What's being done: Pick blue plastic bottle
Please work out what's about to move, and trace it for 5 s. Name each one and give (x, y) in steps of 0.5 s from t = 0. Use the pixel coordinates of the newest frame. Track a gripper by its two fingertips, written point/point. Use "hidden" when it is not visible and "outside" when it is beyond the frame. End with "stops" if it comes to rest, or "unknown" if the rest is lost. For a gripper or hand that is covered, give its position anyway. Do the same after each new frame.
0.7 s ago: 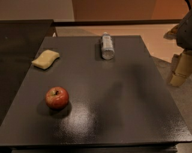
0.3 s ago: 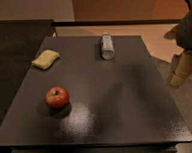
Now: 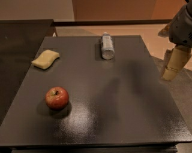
robot gripper: (164, 82)/(159, 34) (149, 68)/(154, 29) (137, 58)/(150, 27) (126, 50)/(145, 27) (114, 45)/(142, 29) (105, 41)/(138, 30) (100, 41)/(134, 32) (96, 42)/(130, 35) (93, 45)/(127, 38) (91, 46)/(125, 40) (96, 48)/(121, 43)

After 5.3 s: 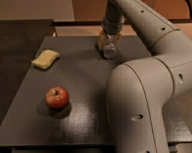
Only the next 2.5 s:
clear plastic bottle with blue label: (108, 46) (110, 45) (110, 41) (108, 35) (107, 27) (106, 22)
robot gripper: (100, 50)/(117, 45) (103, 48)/(115, 43) (104, 44)/(115, 39) (103, 39)/(113, 33) (103, 32)/(111, 27) (103, 28)/(110, 23)

